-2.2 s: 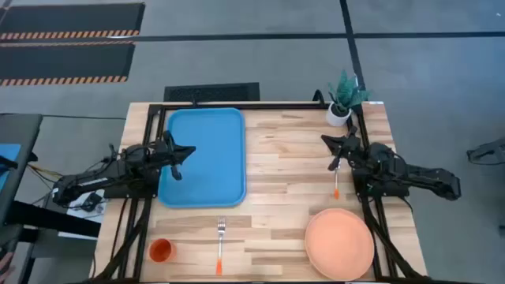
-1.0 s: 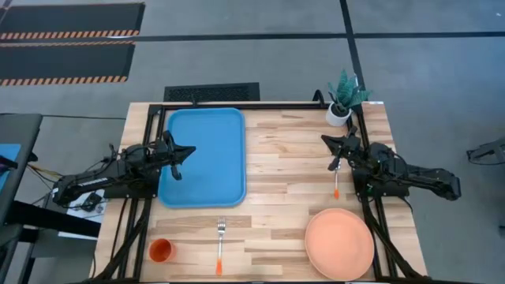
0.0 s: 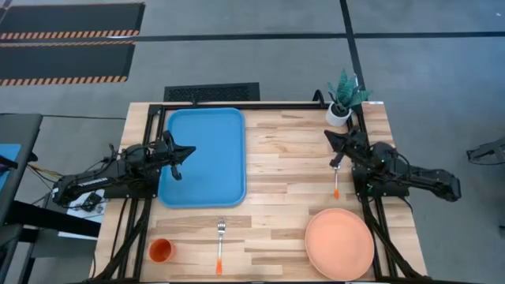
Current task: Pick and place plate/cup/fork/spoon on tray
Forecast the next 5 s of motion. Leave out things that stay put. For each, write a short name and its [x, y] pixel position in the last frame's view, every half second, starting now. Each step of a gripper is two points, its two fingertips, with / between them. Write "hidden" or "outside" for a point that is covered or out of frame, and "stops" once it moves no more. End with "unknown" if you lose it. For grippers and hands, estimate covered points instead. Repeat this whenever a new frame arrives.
robot's right gripper: [324, 131]/[325, 130] [318, 137]/[318, 137] [284, 134]/[284, 134] [254, 154]/[254, 154] [250, 156]/[250, 156] [254, 154]/[256, 152] [246, 153]/[253, 150] [239, 155]/[246, 152] [239, 152]/[242, 151] [240, 147]/[243, 147] [243, 139]/[245, 139]

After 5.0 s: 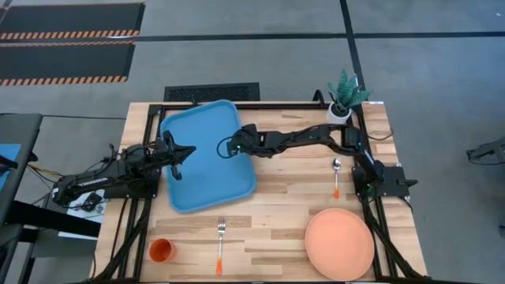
blue tray: [207, 156] [218, 148] [232, 143] [243, 145] [251, 150] [254, 158] [255, 166] [256, 170] stops
robot's right gripper: [243, 139]/[245, 139] [250, 124]/[253, 123] [259, 117]/[261, 115] [264, 101]/[265, 99] [258, 109]/[258, 107] [259, 120]/[259, 118] [256, 127]/[256, 125] [255, 128]/[255, 126] [260, 131]/[260, 129] stops

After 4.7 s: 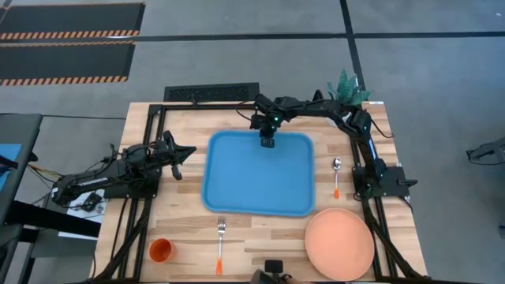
robot's right gripper: [262, 135]/[262, 132] [263, 133]/[263, 131] [263, 135]/[263, 132] [263, 135]/[263, 130] [256, 130]/[256, 124] [267, 143]/[267, 142] [305, 149]/[305, 148] [323, 153]/[323, 153] [316, 152]/[316, 152] [312, 148]/[312, 148] [309, 149]/[310, 149]

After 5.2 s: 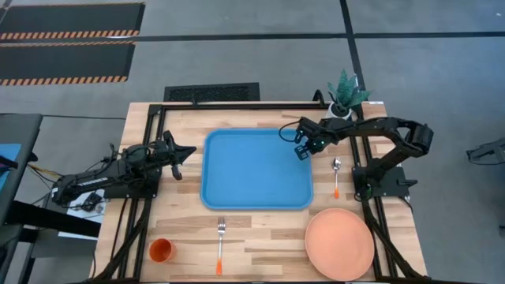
robot's left gripper: [196, 149]/[196, 149] [196, 149]/[196, 149] [196, 149]/[196, 149] [196, 149]/[196, 149] [196, 149]/[196, 149] [196, 149]/[196, 149] [196, 149]/[196, 149] [196, 147]/[196, 147] [196, 158]/[196, 158] [202, 176]/[202, 176] [196, 197]/[196, 197]
robot's right gripper: [310, 150]/[310, 150] [308, 145]/[309, 145] [305, 136]/[305, 136] [308, 149]/[308, 149] [307, 156]/[307, 156] [311, 159]/[311, 159] [284, 157]/[284, 156] [274, 159]/[274, 159] [273, 158]/[273, 158] [273, 163]/[273, 162] [272, 164]/[272, 164]

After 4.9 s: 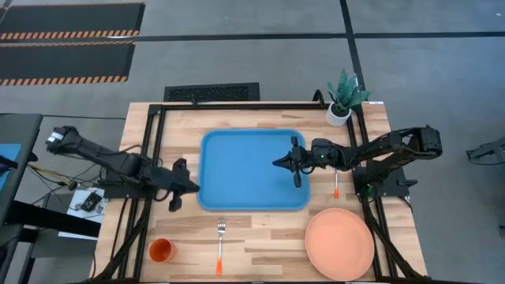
orange cup: [162, 251] [162, 251] [162, 251] [165, 250] [193, 225] [228, 183] [245, 170] [249, 168] stops
robot's left gripper: [199, 191]/[199, 191] [184, 218]/[183, 221] [171, 237]/[169, 247] [170, 241]/[169, 244] [194, 213]/[194, 213] [226, 170]/[226, 170] [244, 159]/[244, 159] [245, 157]/[246, 158] [249, 150]/[251, 155] [238, 154]/[239, 156] [217, 158]/[217, 158]
robot's right gripper: [272, 164]/[272, 163] [272, 168]/[272, 168] [273, 170]/[272, 170] [272, 172]/[272, 172] [272, 172]/[272, 172] [273, 169]/[272, 169] [273, 169]/[273, 169] [273, 170]/[273, 170] [273, 173]/[273, 172] [269, 176]/[269, 175] [263, 171]/[263, 169]

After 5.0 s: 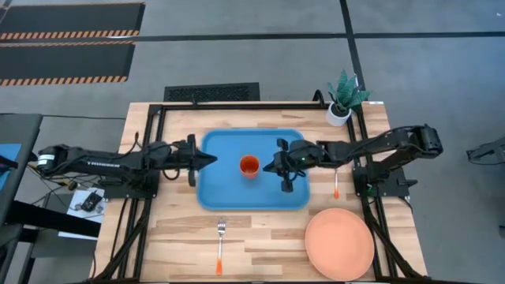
orange cup: [249, 166] [249, 166] hidden hidden [289, 136] stops
robot's right gripper: [263, 171]/[263, 169] [253, 177]/[252, 168] [253, 174]/[251, 167] [266, 162]/[266, 160] [287, 141]/[287, 140] [288, 138]/[288, 138] [289, 138]/[289, 138] [289, 139]/[289, 137] [288, 141]/[288, 140] stops

